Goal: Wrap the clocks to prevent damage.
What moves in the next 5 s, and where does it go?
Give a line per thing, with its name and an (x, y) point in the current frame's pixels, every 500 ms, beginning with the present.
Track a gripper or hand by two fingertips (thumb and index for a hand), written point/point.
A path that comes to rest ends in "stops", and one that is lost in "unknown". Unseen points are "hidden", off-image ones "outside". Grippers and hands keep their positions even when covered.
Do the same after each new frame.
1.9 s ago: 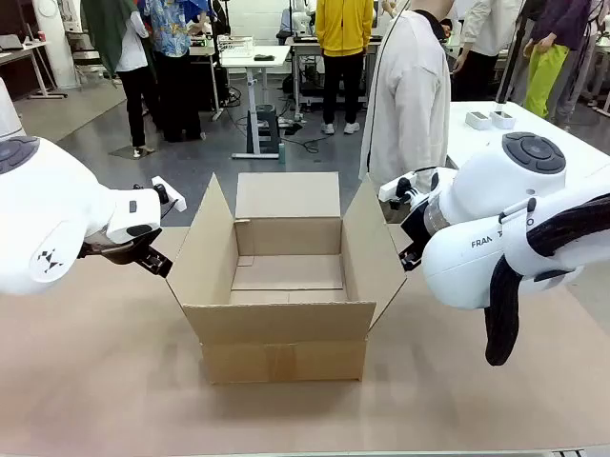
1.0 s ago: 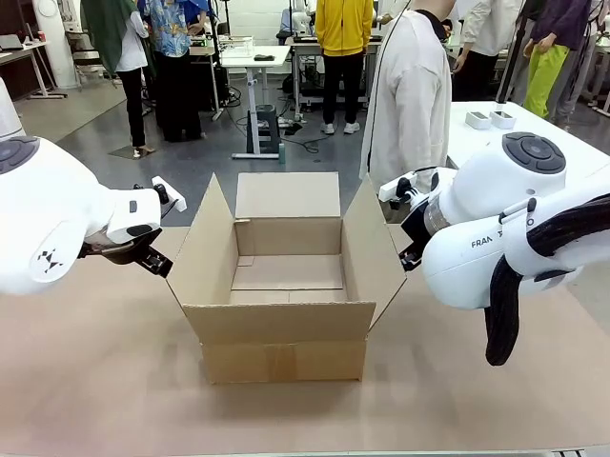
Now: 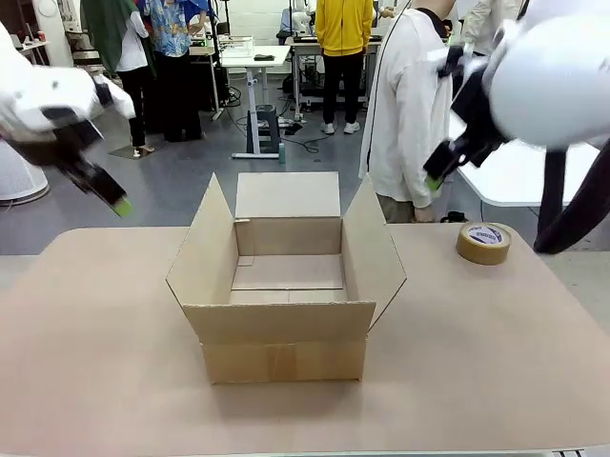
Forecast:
small white clock: hidden (478, 120) (478, 120) (478, 120) hidden (478, 120) (478, 120) (478, 120) hidden hidden (523, 150)
small white clock: hidden (502, 119) (502, 119) hidden hidden (502, 119) hidden hidden hidden hidden (544, 150)
hand on the left: (435, 224)/(430, 232) (435, 223)/(430, 231) (435, 223)/(430, 231) (457, 166)/(456, 173) (512, 113)/(518, 119) (522, 114)/(524, 119) (529, 116)/(535, 121) (537, 118)/(546, 123) (550, 135)/(558, 139) (564, 156)/(571, 159) (596, 170)/(599, 175)
hand on the right: outside outside outside (458, 107)/(462, 112) (472, 95)/(478, 99) outside outside outside outside outside outside
robot's left gripper: (120, 204)/(90, 183) (80, 133)/(46, 108) (85, 141)/(52, 117) (70, 128)/(74, 112) (4, 143)/(41, 128) outside/(19, 118) outside/(20, 122) (5, 143)/(12, 139) (2, 147)/(14, 138) (7, 145)/(7, 145) (13, 134)/(13, 134)
robot's right gripper: (475, 158)/(433, 179) (491, 109)/(440, 138) (491, 116)/(441, 143) (486, 106)/(471, 118) (509, 137)/(528, 143) (529, 115)/(537, 129) (528, 118)/(535, 132) (520, 124)/(522, 131) (517, 130)/(518, 135) (520, 136)/(520, 137) (502, 119)/(502, 119)

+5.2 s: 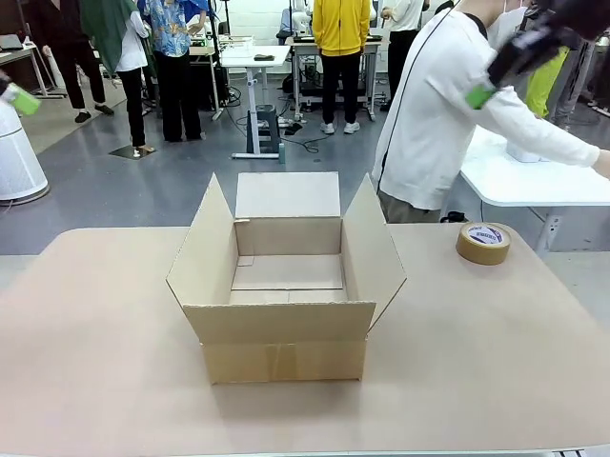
clear bubble wrap sheet: (532, 160) (539, 154) (548, 141) (536, 152) (532, 156) (534, 149) (535, 145) (532, 149) (524, 155) (521, 157) (517, 159)
hand on the left: (608, 175)/(608, 181) (604, 168)/(608, 173) (602, 137)/(605, 144) (575, 166)/(580, 172) (520, 175)/(519, 185) (547, 154)/(548, 162) (572, 136)/(577, 143) (566, 135)/(571, 143) (547, 139)/(559, 143) (540, 144)/(551, 154) (533, 149)/(542, 166)
hand on the right: outside outside (541, 106)/(544, 113) (504, 124)/(508, 132) outside outside (501, 116)/(508, 111) (496, 121)/(501, 115) outside outside outside
robot's left gripper: (41, 107)/(41, 107) (113, 116)/(113, 116) (168, 136)/(168, 136) (177, 139)/(177, 139) (201, 151)/(201, 151) (229, 194)/(229, 194) (223, 222)/(222, 222) (206, 228)/(205, 228) (188, 250)/(188, 250) (196, 258)/(195, 258) (192, 271)/(192, 271)
robot's right gripper: (461, 104)/(461, 104) (375, 126)/(374, 126) (365, 131)/(365, 131) (364, 134)/(363, 134) (355, 157)/(354, 157) (351, 188)/(350, 188) (356, 217)/(356, 217) (374, 236)/(373, 236) (393, 253)/(393, 253) (394, 261)/(394, 261) (399, 269)/(399, 269)

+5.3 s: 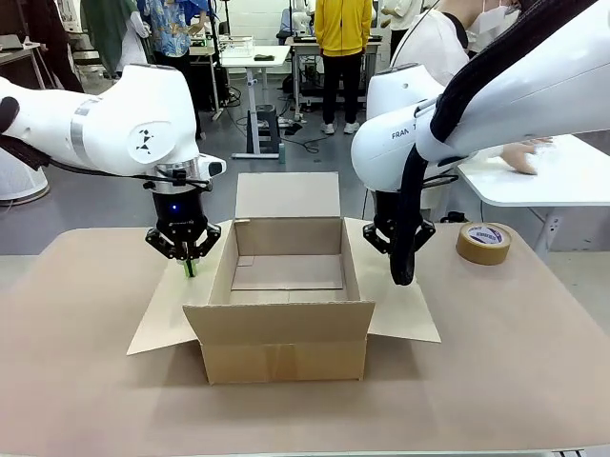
clear bubble wrap sheet: (515, 160) (518, 157) (523, 154) (516, 152) (501, 154) (492, 154) (492, 154) (492, 154) (482, 156) (472, 157) hidden
hand on the left: (529, 152)/(537, 172) (548, 149)/(552, 164) (551, 143)/(559, 153) (539, 148)/(549, 152) (518, 148)/(529, 151) (506, 148)/(517, 150) (504, 148)/(515, 150) (504, 148)/(515, 150) (494, 148)/(504, 151) (483, 148)/(492, 152) outside
hand on the right: (536, 144)/(552, 141) outside outside (518, 140)/(529, 139) (499, 142)/(509, 139) (487, 143)/(497, 139) (487, 143)/(497, 140) (487, 143)/(497, 140) outside outside outside

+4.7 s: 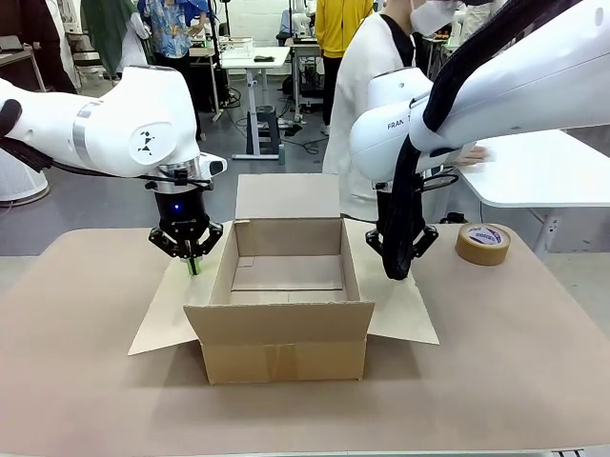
small white clock: hidden hidden (330, 155) (290, 167) (286, 274) (288, 291) stops
small white clock: hidden hidden (335, 147) (291, 153) (287, 255) (289, 275) stops
clear bubble wrap sheet: (468, 158) hidden (333, 151) (290, 158) (286, 262) (286, 278) (280, 276) (272, 276) stops
hand on the left: (478, 149)/(488, 152) outside (317, 140)/(315, 159) (266, 140)/(252, 166) (277, 235)/(245, 266) (267, 224)/(252, 251) (247, 202)/(243, 223) (228, 217)/(223, 228) (230, 217)/(225, 228) outside (235, 191)/(229, 207)
hand on the right: outside outside outside (320, 142)/(331, 166) (308, 235)/(329, 268) (317, 216)/(330, 240) (331, 194)/(337, 212) (341, 218)/(346, 228) (343, 218)/(348, 228) outside (338, 197)/(341, 211)

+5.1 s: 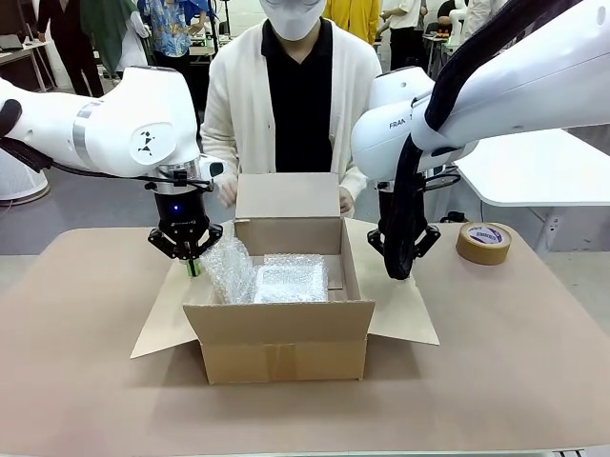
hand on the left: (235, 191)/(229, 207) (275, 143)/(267, 147) (272, 201)/(254, 220) (261, 267)/(237, 300) (267, 259)/(249, 285) (270, 249)/(254, 269) (262, 177)/(257, 189) outside outside outside outside
hand on the right: (338, 197)/(341, 211) (296, 214)/(303, 225) (288, 218)/(296, 231) (288, 218)/(299, 235) (288, 228)/(310, 249) (291, 262)/(324, 290) (292, 265)/(325, 294) (293, 268)/(323, 295) stops
robot's left gripper: (194, 274)/(194, 274) (197, 275)/(197, 275) (115, 218)/(115, 218) (63, 210)/(63, 210) (75, 212)/(75, 211) (66, 231)/(66, 231) (66, 234)/(67, 233) (66, 234)/(66, 234) (66, 234)/(66, 234) (66, 234)/(66, 234) (86, 242)/(86, 242)
robot's right gripper: (405, 276)/(404, 276) (406, 277)/(405, 277) (491, 221)/(491, 221) (546, 200)/(546, 200) (539, 213)/(539, 214) (501, 219)/(501, 219) (506, 240)/(506, 241) (505, 235)/(505, 236) stops

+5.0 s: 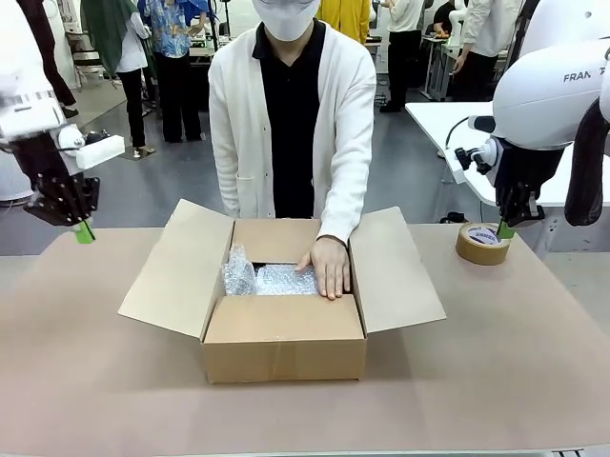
brown cardboard box: (284, 294) (284, 294) (284, 294) (284, 294) (284, 294) (285, 294) (291, 294) (297, 294) stops
hand on the right: (295, 269)/(322, 295) (296, 270)/(322, 295) (296, 270)/(322, 295) (296, 270)/(322, 295) (296, 270)/(322, 295) (296, 270)/(322, 295) (297, 270)/(322, 295) (297, 270)/(322, 295) (301, 263)/(319, 287) (305, 256)/(316, 279) (308, 250)/(314, 273)
robot's left gripper: (86, 242)/(86, 242) (110, 273)/(110, 273) (110, 281)/(110, 281) (116, 286)/(116, 286) (151, 293)/(151, 293) (173, 287)/(173, 287) (184, 247)/(184, 247) (218, 251)/(218, 251) (247, 253)/(247, 253) (255, 269)/(255, 269) (255, 268)/(255, 268)

